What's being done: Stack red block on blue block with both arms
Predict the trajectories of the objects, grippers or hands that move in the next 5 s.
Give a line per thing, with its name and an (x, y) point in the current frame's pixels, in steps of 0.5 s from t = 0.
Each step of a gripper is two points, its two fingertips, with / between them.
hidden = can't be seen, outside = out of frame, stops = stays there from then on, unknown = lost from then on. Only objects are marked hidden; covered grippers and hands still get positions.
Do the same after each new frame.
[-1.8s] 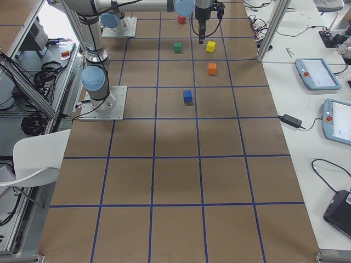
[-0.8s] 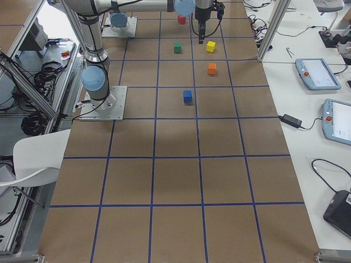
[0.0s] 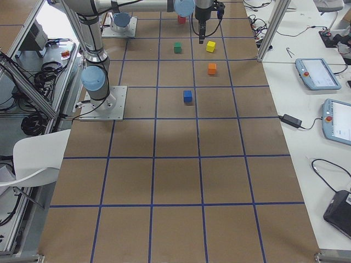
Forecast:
red block: (182, 19) (182, 19) (183, 16) (189, 22) (195, 29) (192, 45) (188, 58) (186, 62) stops
robot's left gripper: (177, 11)/(181, 17) (179, 14)/(182, 20) (182, 13)/(184, 16) (195, 9)/(196, 14) (193, 28)/(194, 33) (190, 46)/(190, 51) (186, 57)/(186, 62) (185, 55)/(185, 63) (193, 38)/(194, 46) (194, 14)/(195, 20) outside/(192, 4)
robot's right gripper: (201, 32)/(201, 43) (201, 32)/(201, 43) (201, 32)/(201, 43) (201, 32)/(201, 43) (201, 33)/(201, 44) (201, 34)/(201, 45) (201, 34)/(201, 45) (201, 34)/(201, 45) (198, 35)/(198, 46) (193, 37)/(192, 47) (187, 46)/(187, 56)

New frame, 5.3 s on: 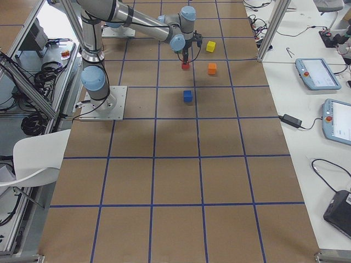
red block: (185, 64) (185, 64) (186, 62) (186, 61) (187, 69) (188, 79) (188, 83) (188, 86) (187, 89) stops
robot's right gripper: (184, 54)/(184, 64) (182, 56)/(183, 66) (185, 59)/(187, 67) (185, 60)/(186, 65) (190, 66)/(190, 72) (188, 78)/(189, 84) (188, 83)/(189, 90) (188, 86)/(189, 92) stops

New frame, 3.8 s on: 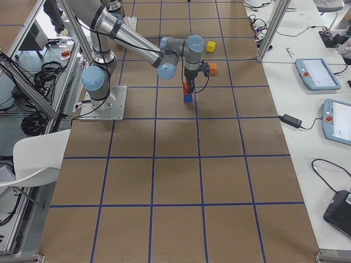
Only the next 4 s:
robot's right gripper: (188, 86)/(190, 93) (188, 87)/(189, 94) (188, 87)/(189, 94) (188, 87)/(189, 95) (190, 83)/(192, 94) (200, 69)/(202, 80) (200, 49)/(201, 61) (198, 47)/(200, 58) (198, 47)/(200, 58)

